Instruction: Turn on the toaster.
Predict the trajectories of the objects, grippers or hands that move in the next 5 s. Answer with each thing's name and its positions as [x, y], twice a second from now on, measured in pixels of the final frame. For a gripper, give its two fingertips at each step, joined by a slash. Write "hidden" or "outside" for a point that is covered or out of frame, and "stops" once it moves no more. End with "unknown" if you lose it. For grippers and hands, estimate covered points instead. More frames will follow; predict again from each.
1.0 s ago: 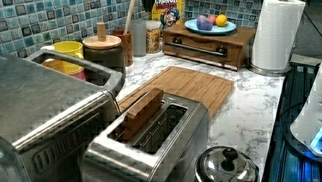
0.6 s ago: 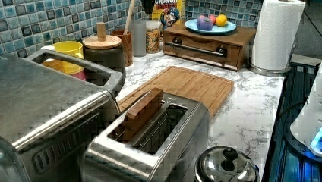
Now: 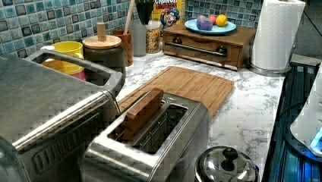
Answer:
brown toy bread slice: [143, 114] [143, 114] [143, 114] [143, 114] [143, 114] [143, 115] [143, 118] [142, 120] [142, 124] [140, 130] [139, 131]
black robot gripper: [144, 25]/[146, 23] [152, 54]/[154, 52] [163, 76]/[165, 73] [174, 81]/[176, 79] [179, 88]/[181, 85] [182, 95]/[184, 92] [185, 101]/[187, 98] [186, 106]/[188, 103] [185, 110]/[187, 107] [183, 118]/[185, 115] [182, 119]/[184, 116]

